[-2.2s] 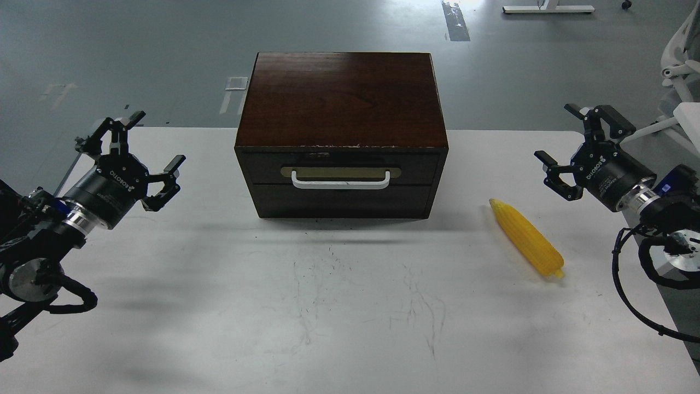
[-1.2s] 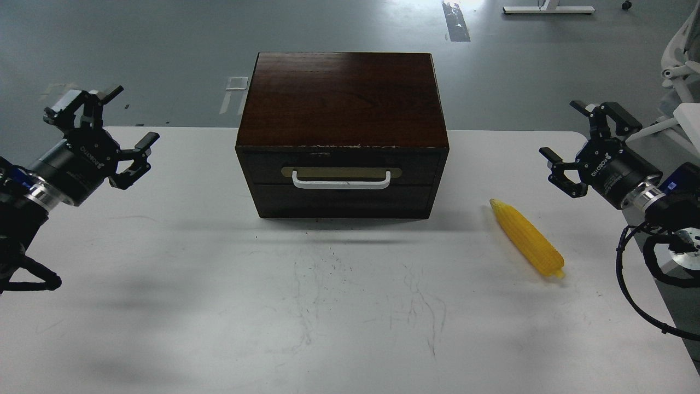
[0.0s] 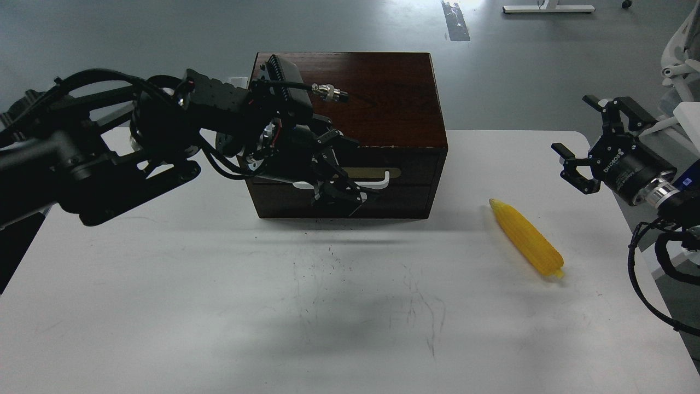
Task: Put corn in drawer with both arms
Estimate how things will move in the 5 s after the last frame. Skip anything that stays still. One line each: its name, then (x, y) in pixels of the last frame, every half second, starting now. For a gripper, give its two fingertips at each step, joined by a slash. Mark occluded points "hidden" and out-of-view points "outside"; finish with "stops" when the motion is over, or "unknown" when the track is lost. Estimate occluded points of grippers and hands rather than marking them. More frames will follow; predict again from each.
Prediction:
wooden drawer with white handle: (341, 167) (341, 167) (341, 167) (341, 167) (341, 167) (342, 170) (342, 180) (340, 191) stops
robot's left gripper: (378, 195)/(360, 150) (369, 222)/(356, 176) (368, 223)/(355, 179) (365, 222)/(351, 179) (358, 221)/(344, 179) (361, 233)/(348, 190) (364, 260)/(355, 212) (375, 281)/(372, 229) (377, 269)/(374, 216) (394, 157)/(370, 146) (220, 40)/(248, 96)
robot's right gripper: (590, 100)/(559, 143) (592, 100)/(560, 143) (593, 100)/(562, 143) (598, 100)/(566, 144) (598, 100)/(566, 144) (600, 100)/(568, 144) (605, 99)/(573, 143) (608, 97)/(575, 141) (607, 98)/(574, 141) (612, 97)/(579, 141) (611, 103)/(581, 147)

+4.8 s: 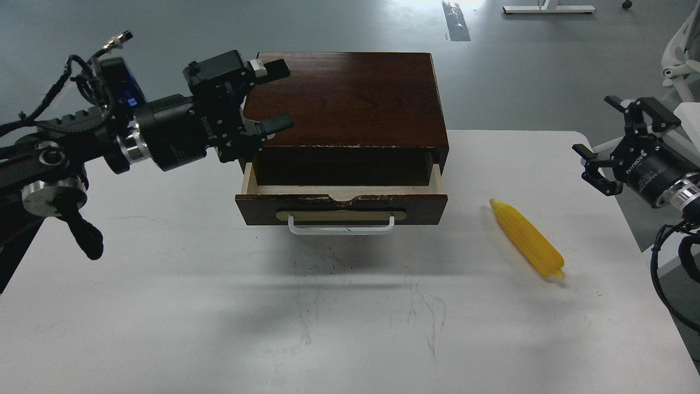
yellow corn cob: (528, 239) (528, 239) (528, 239) (528, 239) (528, 239) (524, 227) (509, 122) (395, 83) (334, 152) (329, 166) (333, 172)
robot's left gripper: (289, 62)/(295, 111) (157, 69)/(199, 115) (154, 98)/(194, 139) (161, 99)/(200, 140) (160, 98)/(199, 139) (160, 98)/(200, 139) (156, 93)/(196, 135) (151, 89)/(192, 131) (141, 85)/(183, 128) stops
robot's right gripper: (612, 100)/(580, 144) (588, 119)/(574, 162) (547, 168)/(568, 190) (533, 226)/(564, 224) (520, 241)/(544, 236) (528, 245)/(528, 245) (529, 147)/(529, 147) (399, 78)/(399, 77) (344, 158)/(344, 158) (346, 174)/(346, 169) (350, 187)/(351, 163)

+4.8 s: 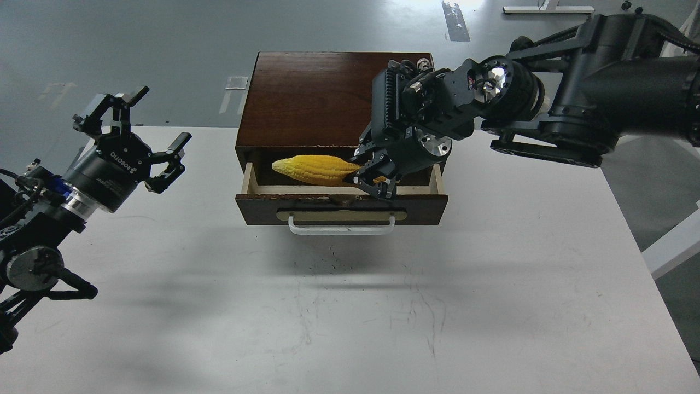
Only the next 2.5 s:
yellow corn cob: (330, 171) (340, 176) (349, 181) stops
robot's left gripper: (140, 85)/(182, 127) (137, 84)/(179, 127) (135, 82)/(177, 125) (134, 80)/(177, 123) (149, 85)/(190, 128) (161, 93)/(201, 135)
robot's right gripper: (350, 186)/(351, 164) (349, 188)/(351, 160) (349, 186)/(351, 151) (339, 113)/(358, 72) outside/(463, 28) (523, 68)/(504, 110)

